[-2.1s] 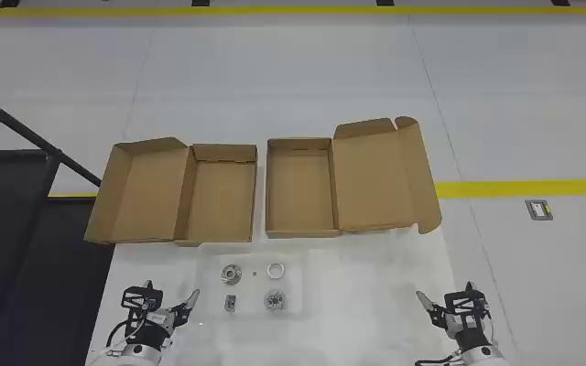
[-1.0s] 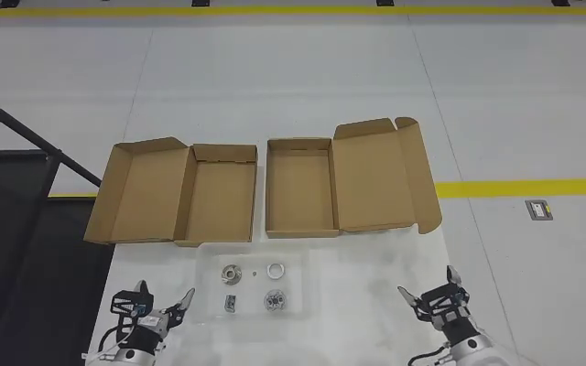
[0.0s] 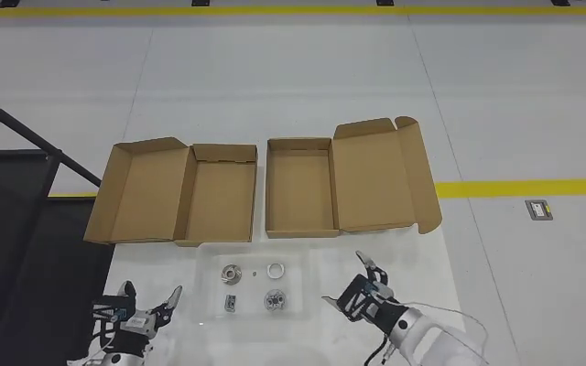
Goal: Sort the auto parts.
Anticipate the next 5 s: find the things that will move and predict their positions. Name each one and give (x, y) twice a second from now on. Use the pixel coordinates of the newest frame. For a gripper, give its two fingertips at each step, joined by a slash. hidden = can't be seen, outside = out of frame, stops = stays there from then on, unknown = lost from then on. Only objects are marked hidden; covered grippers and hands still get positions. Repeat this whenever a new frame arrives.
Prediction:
round perforated metal hub: (275, 300) (275, 300) (275, 300) (275, 300) (275, 300) (270, 276) (261, 241) (268, 207) (282, 181) (296, 175) hidden
robot's right gripper: (323, 300)/(362, 250) (281, 299)/(316, 245) (258, 306)/(287, 255) (256, 313)/(284, 265) (261, 311)/(284, 275) (265, 290)/(278, 273) (249, 236)/(265, 219) (257, 215)/(274, 203) (285, 159)/(304, 158) (289, 164)/(307, 164) (304, 187)/(321, 190)

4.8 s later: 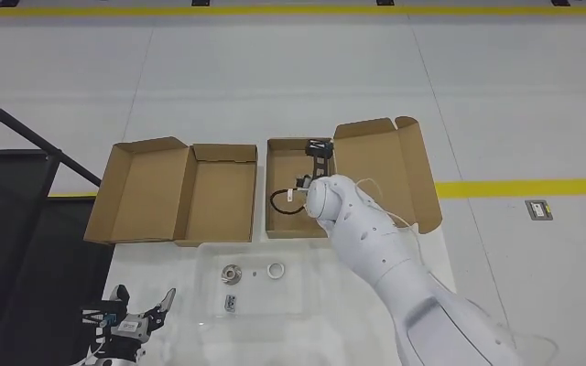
robot's right gripper: (300, 179)/(318, 181) (302, 191)/(326, 196) (291, 188)/(332, 195) (254, 192)/(296, 178) (245, 201)/(288, 179) (215, 221)/(255, 186) (230, 287)/(261, 237) (257, 290)/(293, 254) (267, 283)/(293, 256) (265, 281)/(287, 257) (268, 278)/(280, 265)

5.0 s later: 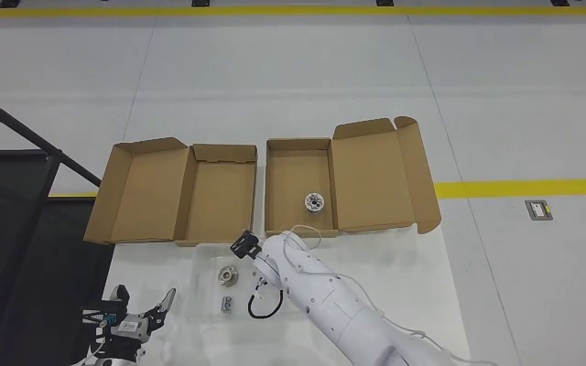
metal flange: (228, 275) (225, 268) (223, 264) (223, 264) (223, 264) (219, 267) (214, 270) stops
small rectangular metal block: (227, 305) (228, 296) (228, 292) (228, 292) (228, 292) (216, 297) (201, 302) (195, 305) stops
clear plastic tray: (249, 284) (248, 273) (248, 268) (248, 268) (248, 268) (241, 275) (233, 283) (230, 286) stops
robot's right gripper: (268, 278)/(280, 265) (247, 265)/(257, 252) (244, 227)/(256, 215) (270, 195)/(284, 189) (274, 205)/(288, 199) (280, 219)/(293, 212) (281, 217)/(294, 210) (277, 215)/(298, 206) (270, 215)/(303, 200) (248, 199)/(286, 182) (213, 204)/(254, 172)

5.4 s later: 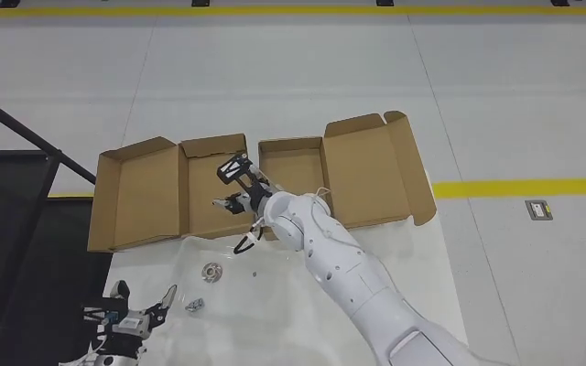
robot's left gripper: (122, 282)/(182, 288) (156, 249)/(204, 287) (156, 237)/(194, 279) (173, 243)/(206, 287) (195, 254)/(219, 303) (199, 254)/(223, 302) (199, 255)/(224, 303) (201, 250)/(227, 291) (202, 251)/(225, 284) (209, 259)/(223, 279) (210, 262)/(222, 279)
robot's right gripper: (213, 204)/(254, 172) (213, 248)/(236, 188) (248, 289)/(261, 223) stops

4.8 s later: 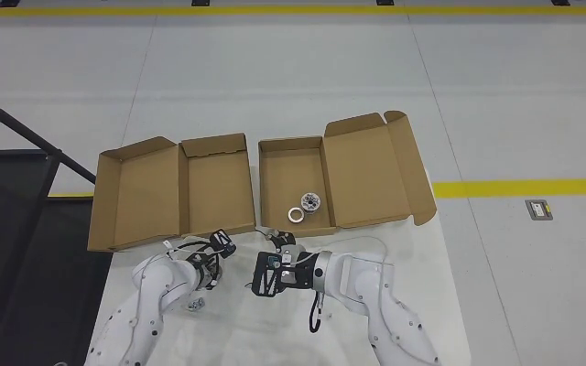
metal flange: (211, 272) (213, 266) (214, 260) (207, 227) (202, 198) (206, 199) (204, 201) (204, 203) (208, 202) stops
robot's left gripper: (208, 260)/(222, 279) (215, 268)/(220, 274) (217, 262)/(221, 269) (207, 212)/(214, 219) (200, 190)/(207, 197) (206, 191)/(214, 195) (205, 187)/(213, 189) (202, 199)/(209, 200) (197, 190)/(224, 197) (193, 176)/(235, 192) (188, 193)/(224, 229)

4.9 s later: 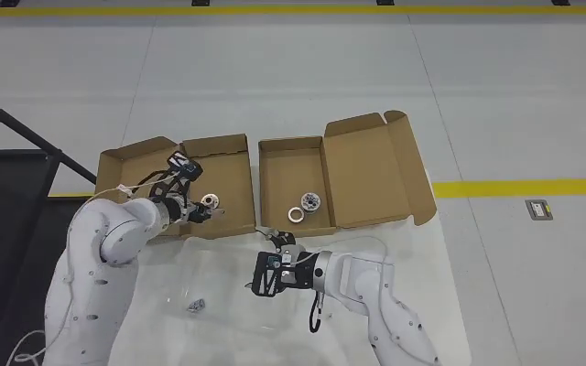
robot's left gripper: (186, 184)/(227, 214) (194, 225)/(212, 279) (189, 232)/(198, 289) (189, 232)/(198, 289) (192, 232)/(202, 289) (197, 256)/(198, 316) (198, 260)/(197, 312) (200, 277)/(197, 319) (201, 271)/(200, 320) (203, 264)/(204, 320) (203, 264)/(204, 320)
robot's right gripper: (248, 289)/(261, 223) (248, 289)/(261, 223) (248, 289)/(261, 223) (248, 289)/(261, 223) (246, 285)/(263, 219) (277, 287)/(298, 221) (289, 290)/(312, 226) (290, 290)/(312, 226) (288, 290)/(309, 226) (286, 293)/(304, 227) (286, 293)/(304, 227)

